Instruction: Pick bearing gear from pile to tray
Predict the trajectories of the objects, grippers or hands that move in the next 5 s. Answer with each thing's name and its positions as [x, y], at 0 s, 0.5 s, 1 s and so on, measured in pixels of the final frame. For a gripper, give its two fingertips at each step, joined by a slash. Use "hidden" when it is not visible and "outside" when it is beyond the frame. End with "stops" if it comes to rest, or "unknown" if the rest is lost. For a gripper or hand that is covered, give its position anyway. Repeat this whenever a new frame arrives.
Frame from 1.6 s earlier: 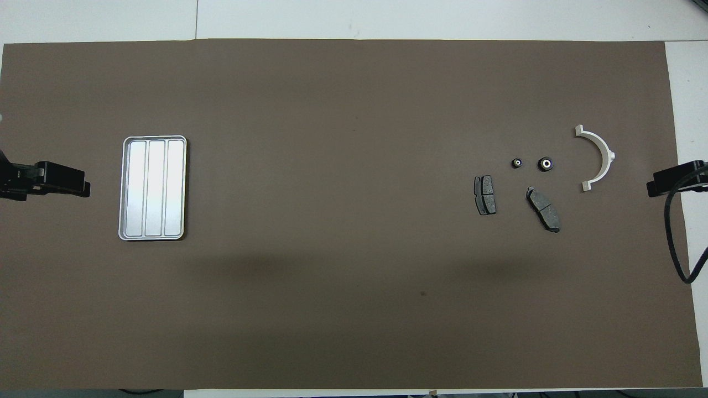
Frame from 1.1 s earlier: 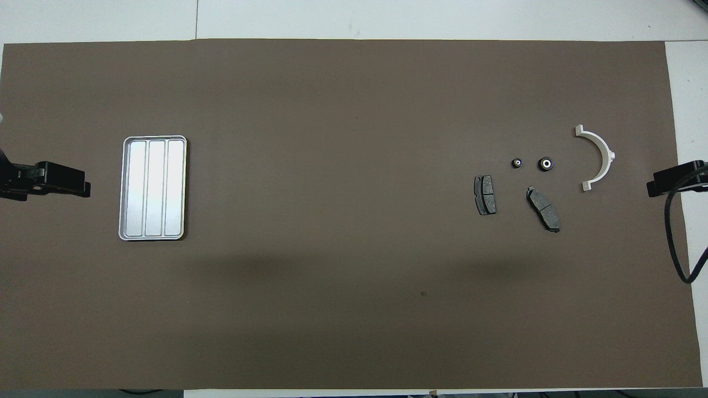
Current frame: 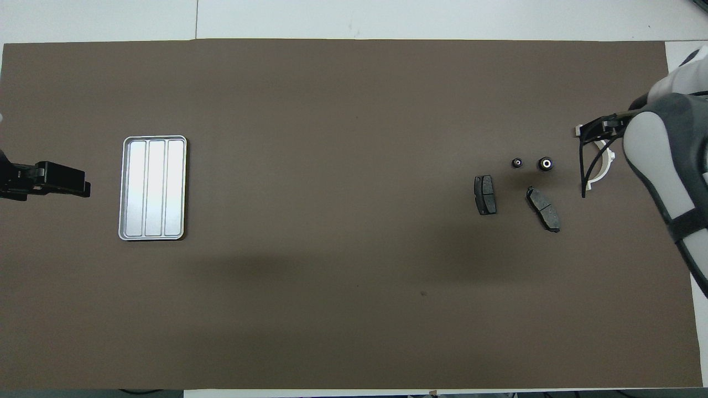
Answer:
robot's right gripper: [625, 136]/[580, 140] [575, 139]/[535, 146] [586, 150]/[547, 156] [579, 156]/[541, 162] [573, 158]/[536, 164] [569, 160]/[535, 165] [566, 161]/[535, 166] [563, 162]/[533, 167] [552, 163]/[538, 165] [554, 155]/[540, 157] [506, 139]/[490, 143]

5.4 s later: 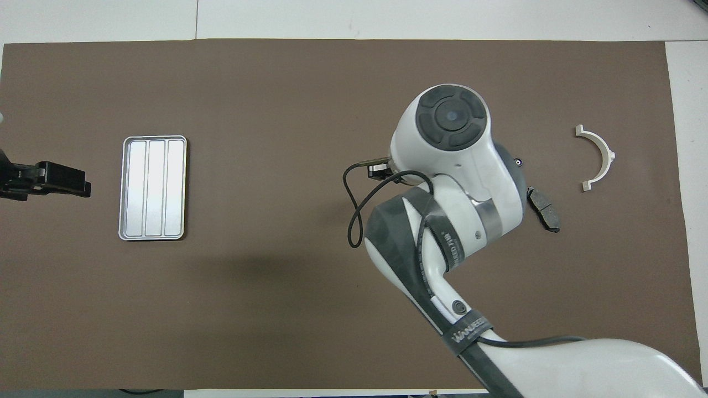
robot's left gripper: [83, 189]/[23, 193] [88, 188]/[28, 192] [93, 188]/[35, 193] [96, 180]/[38, 189] [98, 181]/[40, 192] [103, 181]/[46, 193] [122, 183]/[65, 196] [247, 180]/[199, 198] [342, 200]/[303, 217] [356, 201]/[322, 219] [357, 208]/[324, 227]
robot's right gripper: [411, 173]/[394, 175] [365, 202]/[349, 202] [356, 214]/[341, 215] [350, 222]/[336, 223] [353, 223]/[339, 223] [354, 222]/[339, 222] [383, 188]/[353, 187] [478, 135]/[447, 138] [526, 137]/[497, 141] [530, 148]/[503, 152] [532, 157]/[505, 161]

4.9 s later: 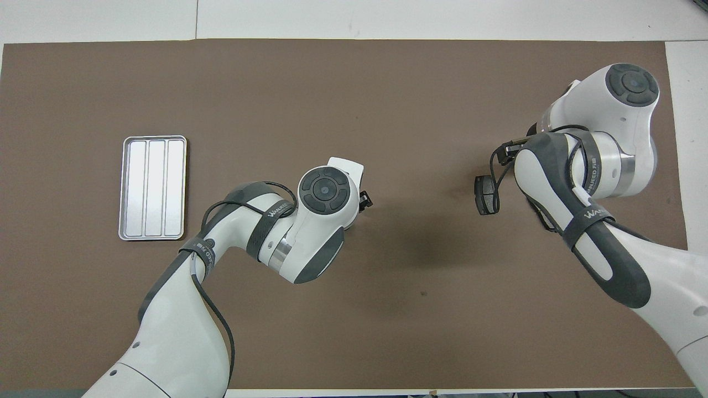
larger black bearing gear: hidden hidden hidden hidden hidden hidden hidden [162, 195] [159, 204] stops
robot's left gripper: [356, 208]/[323, 226] [361, 215]/[328, 233] [359, 215]/[328, 232] [355, 216]/[332, 228] [349, 220]/[337, 227] [316, 205]/[303, 212] [209, 183]/[193, 188] [160, 190]/[145, 194] [159, 199]/[145, 203] [164, 206]/[150, 210] [170, 202]/[140, 211]
robot's right gripper: [531, 156]/[504, 160] [536, 159]/[510, 163] [537, 158]/[512, 162] [530, 156]/[507, 160] [530, 157]/[507, 160] [527, 159]/[507, 162] [521, 160]/[512, 161] [507, 148]/[497, 150] [423, 167]/[412, 168] [360, 213]/[349, 212] [350, 216]/[340, 215]

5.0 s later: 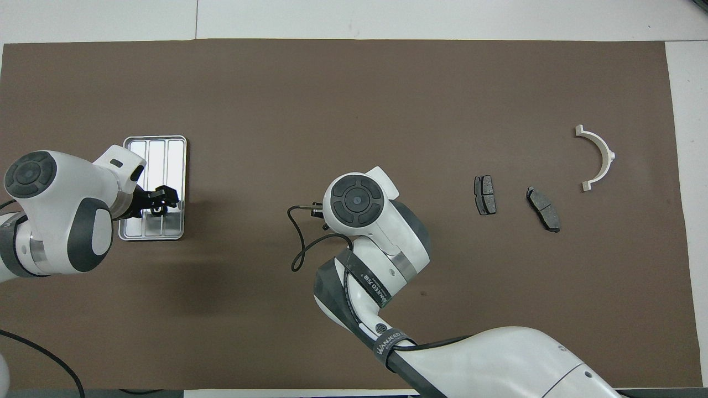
robot's left gripper: [170, 202]/[140, 211] [166, 170]/[127, 184] [208, 168]/[170, 184] [243, 174]/[207, 192] [278, 183]/[242, 203] [345, 194]/[311, 216] [375, 215]/[341, 234] [368, 216]/[337, 232] [359, 217]/[335, 230] [352, 219]/[344, 224] [352, 220]/[343, 224]
robot's right gripper: [350, 216]/[340, 215] [350, 217]/[341, 216] [353, 221]/[343, 219] [359, 220]/[338, 218] [391, 190]/[358, 183] [501, 128]/[461, 128] [628, 134]/[572, 140] [653, 155]/[596, 159] [661, 155]/[603, 158] stops

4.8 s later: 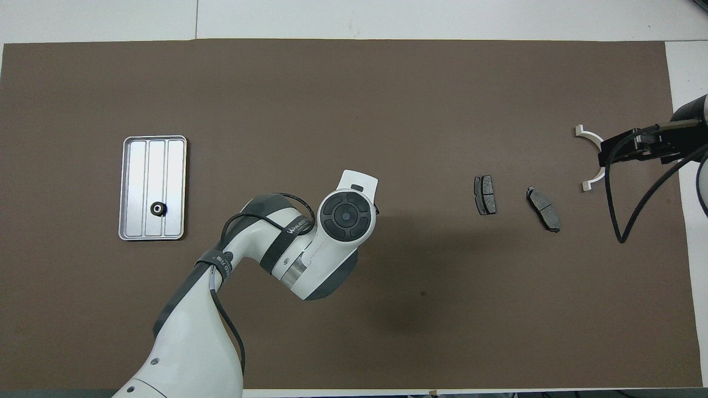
robot's left gripper: [352, 220]/[344, 224] [339, 210]/[331, 215] [274, 174]/[265, 179] [184, 159]/[174, 163] [145, 156]/[135, 160] [150, 166]/[141, 169] [156, 164]/[134, 172] [130, 149]/[89, 164] [79, 155]/[27, 175] [58, 168]/[0, 190] [73, 168]/[17, 188]
robot's right gripper: [661, 157]/[603, 160] [662, 157]/[604, 160] [666, 159]/[608, 161] [667, 161]/[609, 163] [668, 161]/[609, 163] [667, 161]/[609, 163] [666, 162]/[608, 164] [667, 162]/[609, 164] [673, 163]/[614, 165] stops

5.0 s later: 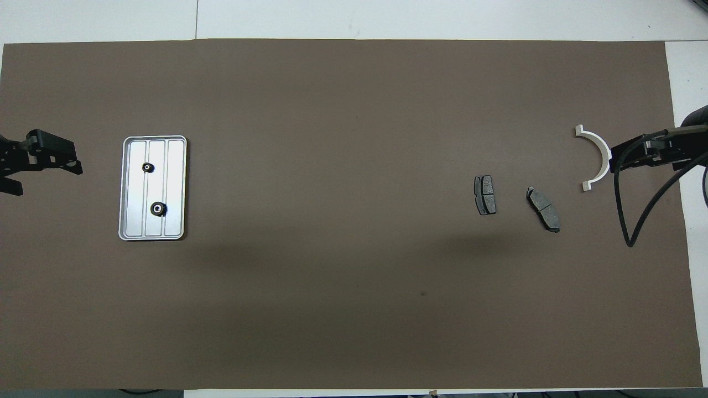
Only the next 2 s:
robot's left gripper: [74, 168]/[17, 188] [83, 164]/[28, 182] stops

